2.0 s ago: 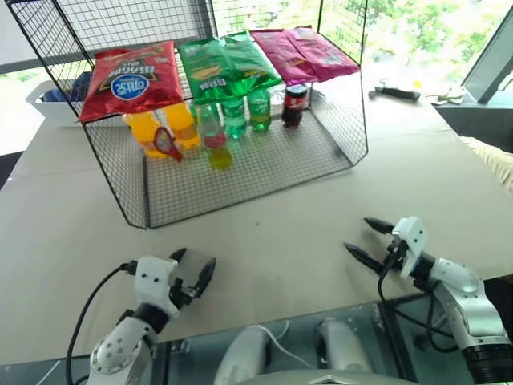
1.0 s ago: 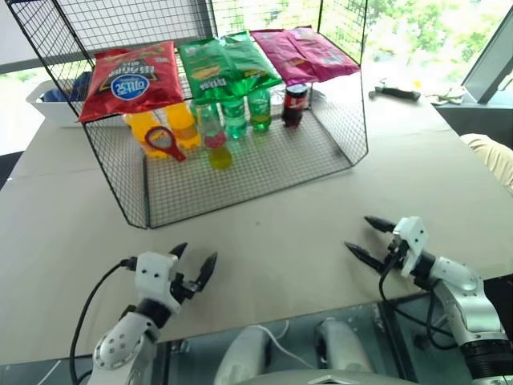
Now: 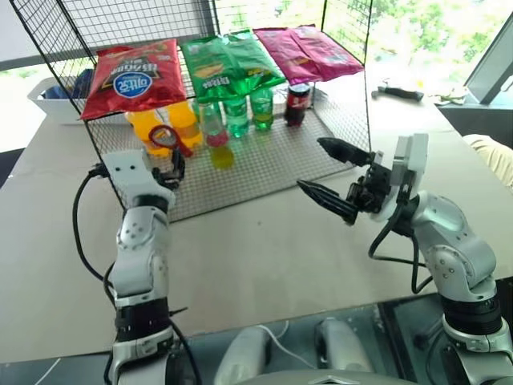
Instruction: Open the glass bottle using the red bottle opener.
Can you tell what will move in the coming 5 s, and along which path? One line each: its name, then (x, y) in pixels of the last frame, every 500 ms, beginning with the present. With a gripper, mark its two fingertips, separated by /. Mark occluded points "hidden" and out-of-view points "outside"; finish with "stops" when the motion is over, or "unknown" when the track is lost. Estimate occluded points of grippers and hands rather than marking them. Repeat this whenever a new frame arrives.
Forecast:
red bottle opener: (169, 140) (163, 142) (176, 142) (192, 145) (254, 172) (284, 186) (292, 191) (300, 212) (349, 167) (342, 158) (333, 150)
left gripper: (147, 150)/(177, 148) (156, 140)/(166, 136) (174, 144)/(181, 136) (192, 143)/(197, 138) (258, 170)/(262, 167) (293, 184)/(297, 181) (303, 192)/(306, 188) (290, 182)/(301, 184) (210, 164)/(240, 168) (197, 143)/(230, 147) (203, 133)/(234, 135)
right gripper: (297, 181)/(317, 140) (295, 184)/(316, 144) (293, 184)/(315, 143) (295, 192)/(316, 153) (290, 205)/(310, 186) (273, 225)/(284, 212) (280, 224)/(285, 220) (288, 241)/(291, 237) (334, 185)/(339, 182) (328, 175)/(333, 172) (319, 166)/(325, 162)

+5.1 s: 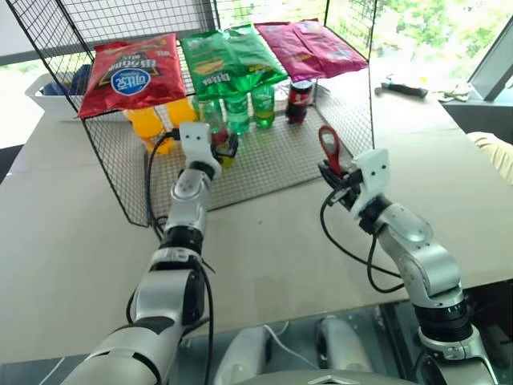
red bottle opener: (331, 148) (335, 141) (337, 138) (340, 135) (339, 137) (338, 137) (337, 136) (325, 137) (280, 150) (250, 165) (248, 167)
glass bottle with yellow drink: (216, 134) (223, 138) (242, 167) (245, 191) (245, 194) stops
metal bottle cap: hidden hidden (234, 129) (236, 156) (237, 163) stops
left gripper: (204, 132)/(235, 132) (215, 136)/(239, 135) (234, 160)/(265, 167) (239, 180)/(270, 193) (243, 164)/(273, 184) (242, 159)/(272, 181) (239, 166)/(268, 179) (239, 167)/(267, 179) stops
right gripper: (317, 164)/(323, 160) (321, 157)/(327, 153) (323, 154)/(329, 150) (325, 151)/(332, 147) (325, 153)/(331, 149) (324, 153)/(331, 149) (323, 152)/(330, 148) (314, 152)/(320, 148) (279, 158)/(283, 152) (256, 159)/(257, 154) (252, 158)/(253, 152)

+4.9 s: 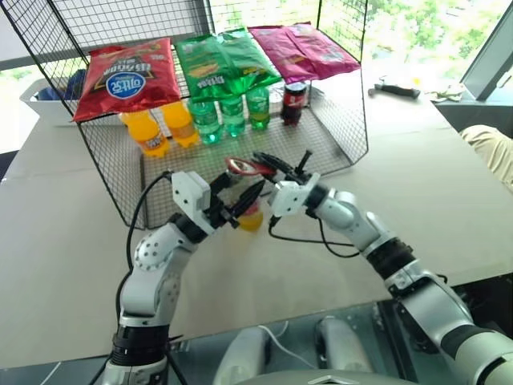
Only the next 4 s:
red bottle opener: (248, 167) (245, 166) (251, 163) (252, 159) (249, 156) (245, 137) (260, 128) (269, 154) (284, 180)
metal bottle cap: (237, 167) (236, 165) (240, 164) (242, 164) (240, 162) (225, 235) (222, 258) stops
left gripper: (236, 168)/(265, 180) (234, 167)/(261, 178) (237, 166)/(265, 177) (238, 165)/(265, 176) (236, 165)/(264, 175) (236, 164)/(265, 175) (235, 164)/(266, 176) (230, 172)/(272, 192) (229, 181)/(267, 202)
right gripper: (252, 159)/(253, 152) (248, 155)/(250, 148) (253, 148)/(256, 142) (253, 140)/(254, 134) (249, 132)/(250, 127) (244, 115)/(247, 108) (259, 129)/(263, 124) (265, 170)/(270, 166) (279, 198)/(284, 194)

